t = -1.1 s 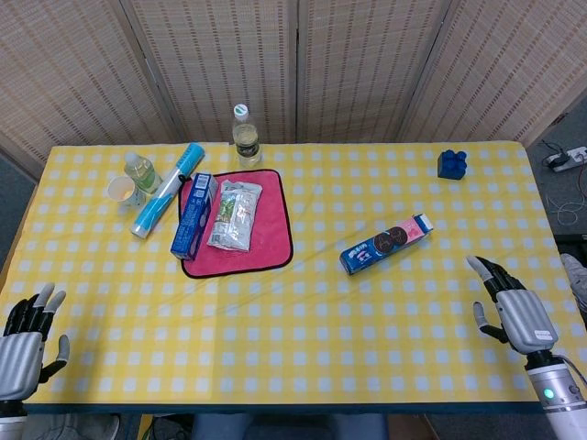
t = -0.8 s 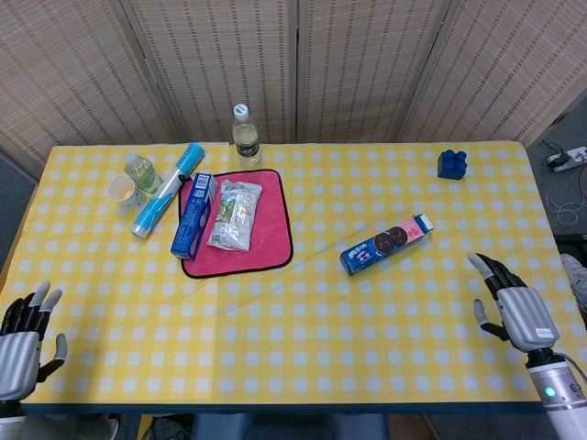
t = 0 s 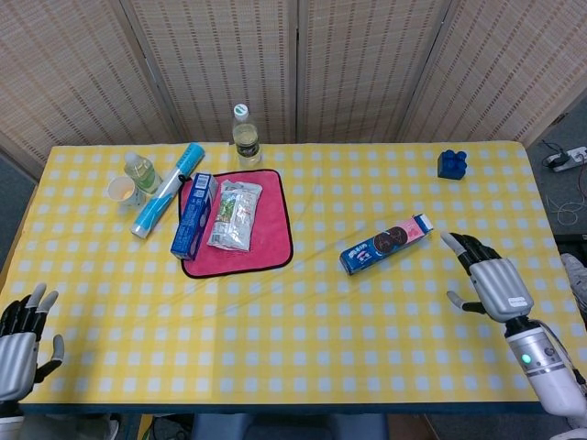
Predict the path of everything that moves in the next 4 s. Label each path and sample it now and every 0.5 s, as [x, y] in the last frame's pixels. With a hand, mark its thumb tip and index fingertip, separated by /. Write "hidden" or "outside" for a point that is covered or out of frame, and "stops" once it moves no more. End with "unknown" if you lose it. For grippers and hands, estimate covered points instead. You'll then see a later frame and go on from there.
blue and pink Oreo box: [386, 245] [386, 245] [386, 245] [386, 246] [361, 257] [334, 261] [316, 257] [323, 268] [360, 280]
left robot hand: [58, 336]/[56, 292] [53, 341]/[50, 298] [45, 346]/[41, 302] [44, 348]/[39, 305] [44, 348]/[40, 305] [45, 347]/[41, 303] stops
right robot hand: [449, 292]/[442, 234] [396, 271]/[373, 222] [369, 273]/[346, 236] [363, 275]/[346, 242] [343, 285]/[327, 256] [328, 287]/[308, 257] [323, 279]/[299, 244] [335, 289]/[308, 255] [356, 305]/[335, 278]

